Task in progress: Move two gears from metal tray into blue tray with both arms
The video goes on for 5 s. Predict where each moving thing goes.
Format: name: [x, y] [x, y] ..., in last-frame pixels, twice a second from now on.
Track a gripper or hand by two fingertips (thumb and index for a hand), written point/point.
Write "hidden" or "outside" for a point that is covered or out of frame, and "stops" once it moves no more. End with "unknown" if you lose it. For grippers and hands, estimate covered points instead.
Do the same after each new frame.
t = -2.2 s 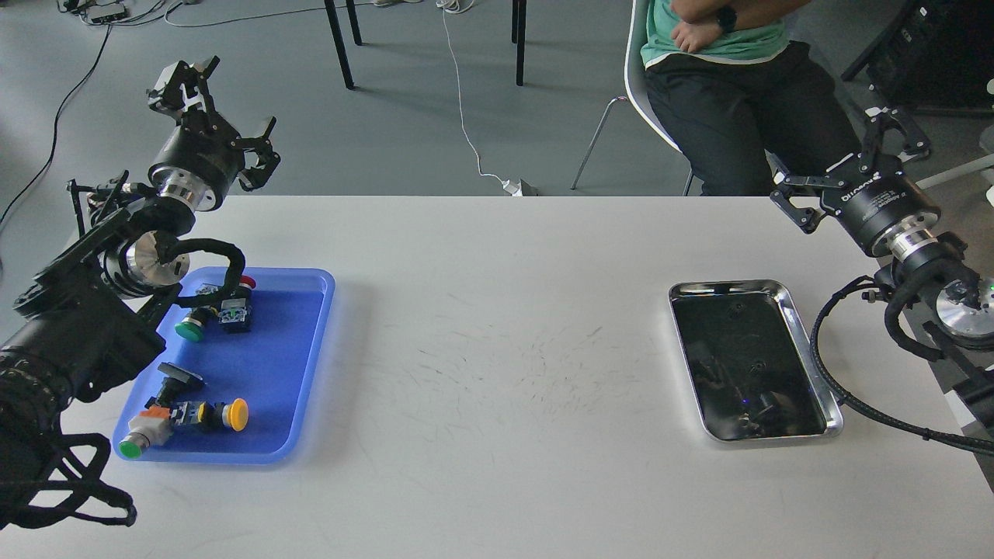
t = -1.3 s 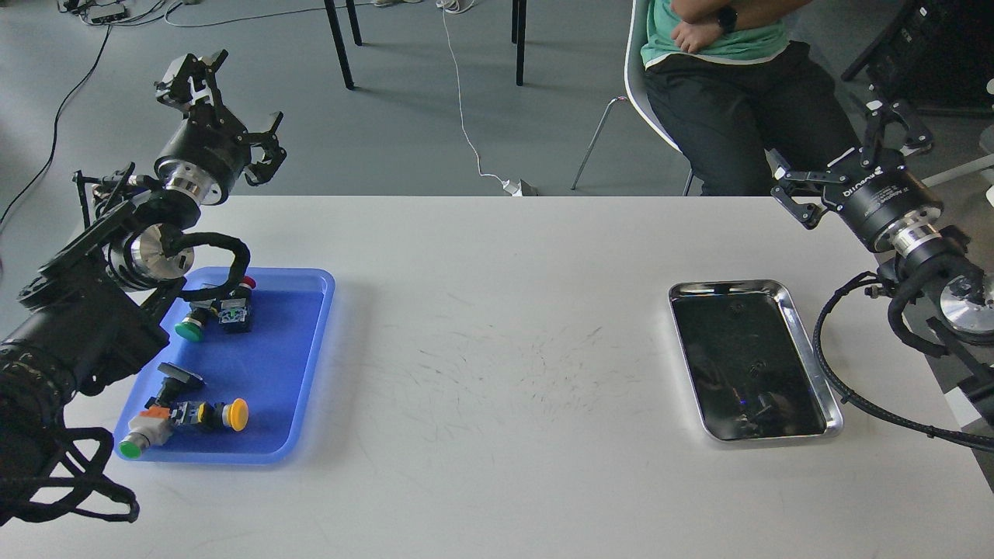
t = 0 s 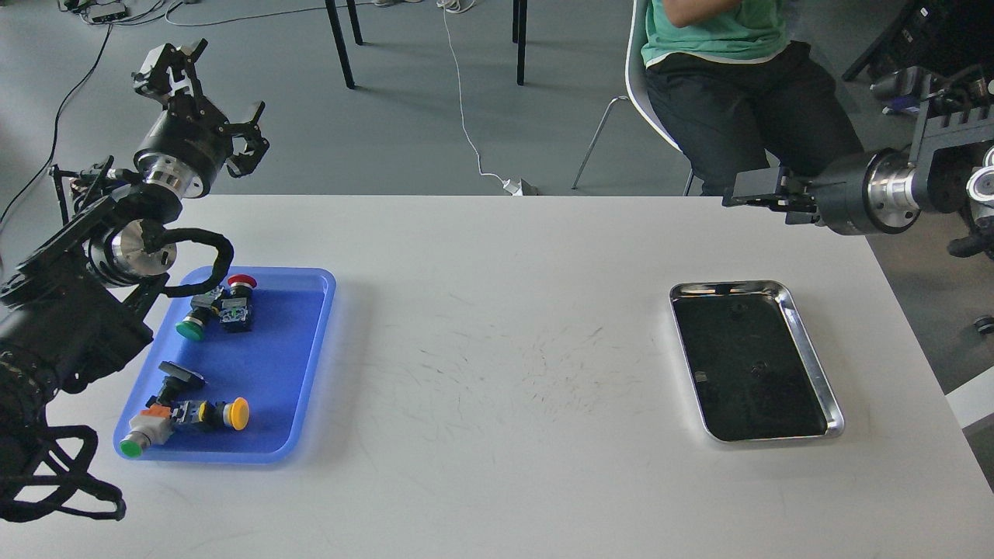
hand on the right: outside outside outside outside outside outside outside outside [741, 6]/[739, 16] [693, 14]/[681, 24] [685, 14]/[674, 25]
robot's right gripper: [726, 202]/[785, 218] [734, 281]/[795, 281] [716, 301]/[775, 300] [696, 309]/[751, 307] [699, 313]/[743, 311] [713, 315]/[722, 314] [694, 286]/[695, 286] [548, 290]/[549, 290] [486, 315]/[488, 315] [459, 317]/[461, 317] [441, 356]/[443, 356]

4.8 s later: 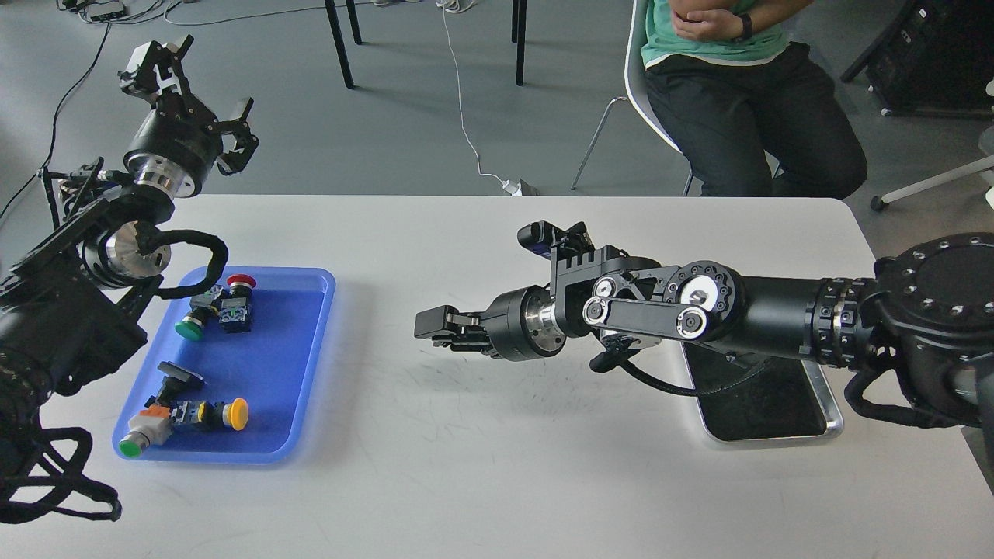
robot's left gripper: [185, 45]/[243, 100] [183, 44]/[242, 99] [184, 46]/[243, 100] [178, 47]/[237, 102] [177, 51]/[235, 106] [214, 33]/[257, 96] [379, 151]/[353, 177] [437, 367]/[410, 317] [449, 403]/[425, 360] [443, 402]/[422, 368] [433, 394]/[428, 386]
robot's right gripper: [436, 345]/[437, 345] [456, 365]/[463, 366] [454, 366]/[476, 371] [452, 367]/[489, 375] [415, 281]/[466, 304] [645, 90]/[643, 155] [877, 123]/[819, 179] [876, 133]/[817, 187] [865, 138]/[807, 191] stops

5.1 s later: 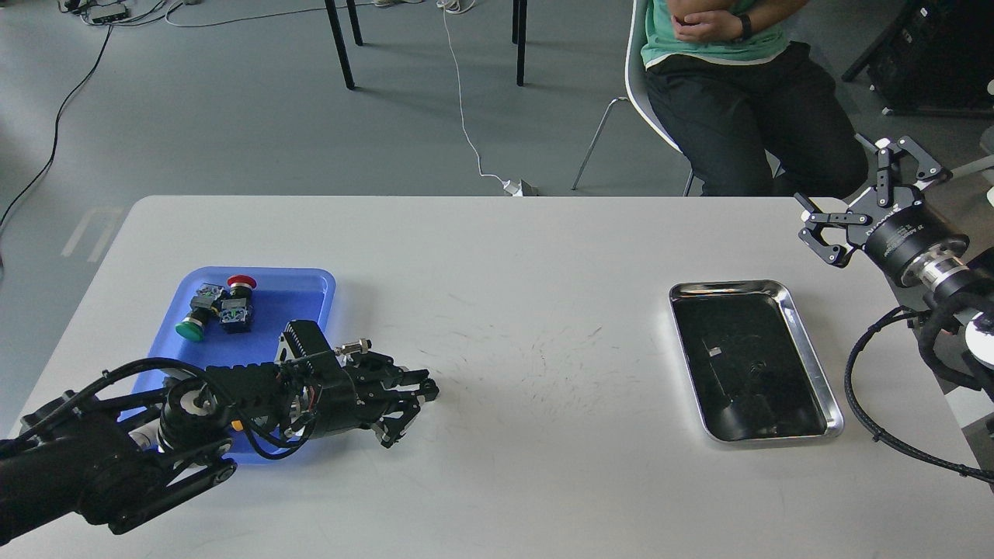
small black gear: [429, 388] [395, 350] [276, 323] [267, 334] [266, 345] stops
robot's left gripper: [432, 393]/[429, 389] [388, 344]/[385, 339] [276, 325]/[272, 320] [268, 333]/[259, 325] [276, 347]/[245, 322] [262, 178]/[218, 169] [243, 30]/[262, 92] [256, 17]/[288, 83] [248, 12]/[281, 79] [247, 10]/[281, 77] [239, 4]/[275, 71]
robot's right gripper: [857, 136]/[800, 190] [845, 140]/[791, 195] [843, 141]/[790, 196] [843, 142]/[790, 196] [843, 137]/[790, 192] [839, 108]/[782, 167] [900, 70]/[839, 139] [865, 225]/[900, 272] [798, 336]/[854, 347] [749, 354]/[803, 356] [741, 361]/[782, 361]

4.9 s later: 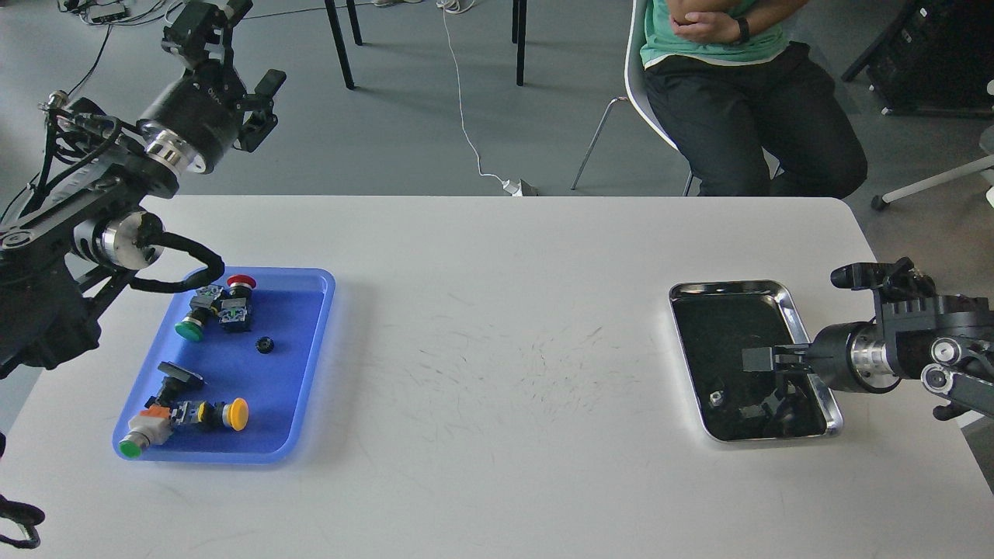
small black gear: [758, 365] [758, 365] [754, 367] [736, 356] [617, 310] [476, 358] [436, 362] [483, 339] [462, 362] [449, 374] [446, 374]
robot's right gripper: [741, 359]/[785, 359] [753, 359]/[780, 357] [757, 369]/[768, 367] [757, 351]/[758, 351] [621, 308]/[622, 308] [470, 364]/[471, 364] [437, 365]/[438, 365] [485, 341]/[486, 342] [453, 376]/[458, 376] [435, 381]/[477, 389] [395, 307]/[443, 328]

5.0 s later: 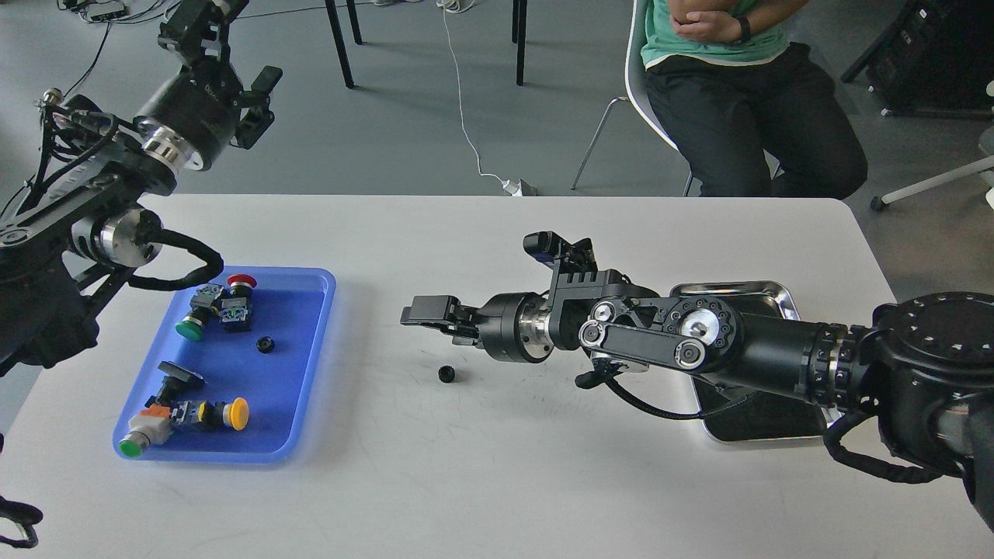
small black gear: [446, 374] [446, 374] [446, 374] [446, 374] [446, 374] [446, 374] [445, 373] [415, 340] [279, 297] [261, 346] [258, 365]
robot's left gripper: [235, 1]/[271, 68] [251, 9]/[283, 77] [417, 136]/[395, 171] [467, 345]/[436, 297] [464, 388]/[437, 340] [465, 392]/[443, 359] [443, 380]/[440, 375] [413, 340]/[410, 336] [277, 302]/[274, 299] [254, 351]/[249, 347] [267, 379]/[240, 355]
robot's right gripper: [403, 315]/[450, 335] [571, 176]/[595, 222] [910, 93]/[857, 155] [946, 139]/[877, 188] [933, 144]/[866, 193] [933, 141]/[866, 190] [930, 140]/[863, 190] [924, 138]/[860, 189] [923, 139]/[858, 190] [915, 138]/[853, 190] [914, 135]/[851, 187]

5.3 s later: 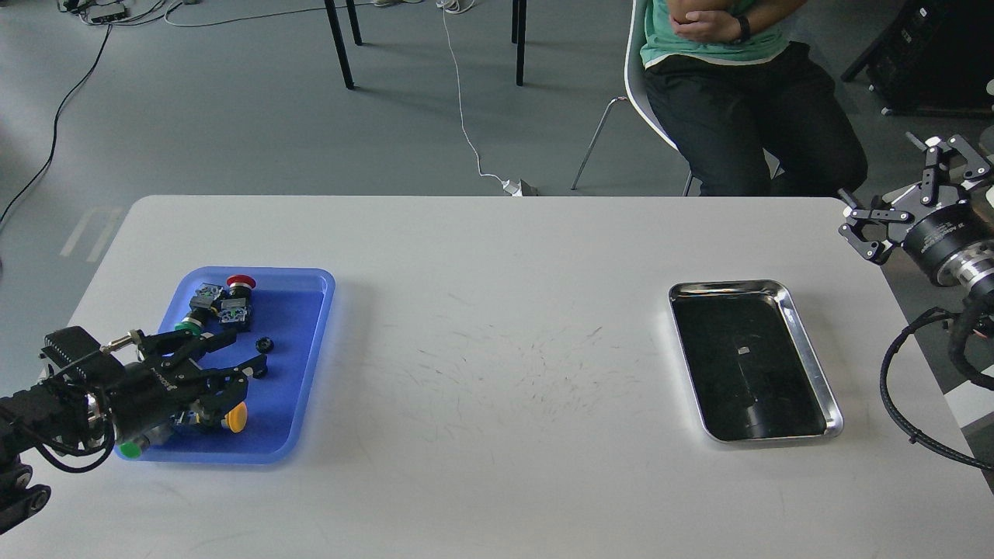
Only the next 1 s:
robot's left gripper: [265, 366]/[223, 333] [258, 128]/[218, 135] [229, 19]/[263, 84]
robot's right gripper: [909, 133]/[846, 186] [910, 113]/[844, 166] [900, 98]/[834, 154]

